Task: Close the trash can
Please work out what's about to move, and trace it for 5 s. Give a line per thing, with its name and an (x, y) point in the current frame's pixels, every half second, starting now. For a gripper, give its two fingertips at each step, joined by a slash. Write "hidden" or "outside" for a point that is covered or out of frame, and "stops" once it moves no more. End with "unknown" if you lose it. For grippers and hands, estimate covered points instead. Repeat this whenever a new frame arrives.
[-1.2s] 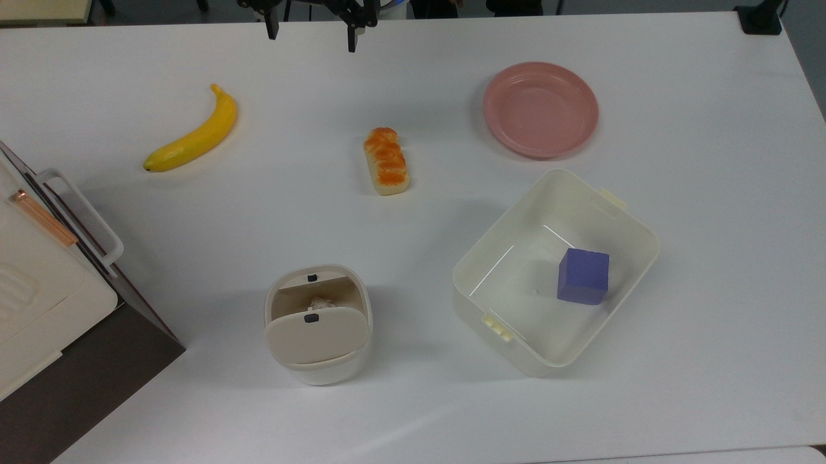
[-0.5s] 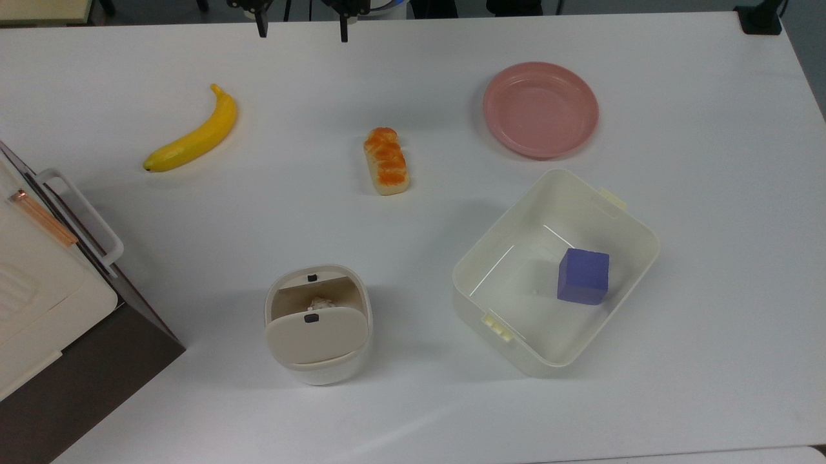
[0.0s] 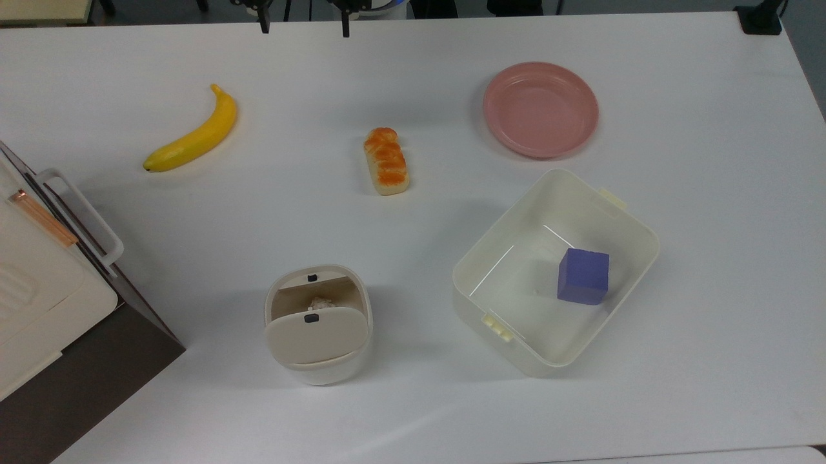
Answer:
gripper: (271, 30)/(344, 34) (271, 40)/(345, 47) (273, 45)/(347, 58) (288, 65)/(346, 75) (316, 203)/(317, 203) (298, 249)/(298, 249) (323, 313)/(323, 313) (329, 340)/(329, 341) (309, 329)/(310, 329) (318, 300)/(318, 301) (318, 289)/(319, 289)

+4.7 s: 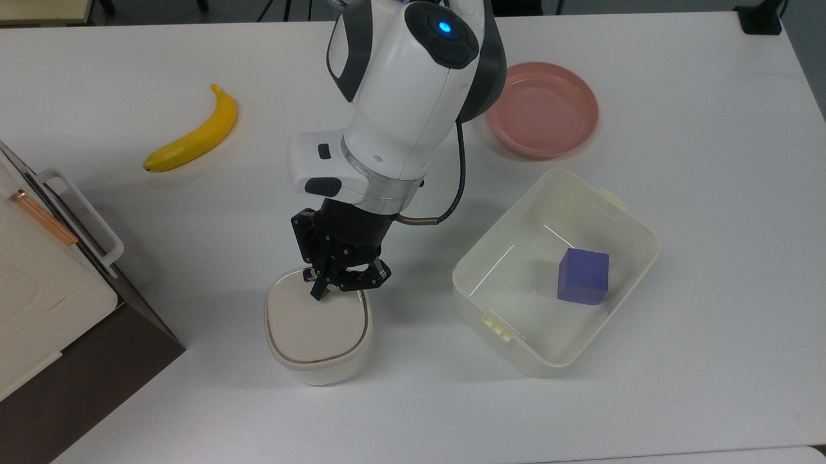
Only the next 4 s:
gripper: (319, 294)/(320, 294) (318, 288)/(318, 288) (318, 284)/(319, 284) (302, 257)/(302, 258) (326, 146)/(327, 146) (323, 43)/(324, 43) (314, 43)/(338, 44) (289, 37)/(360, 40) (273, 32)/(344, 36)

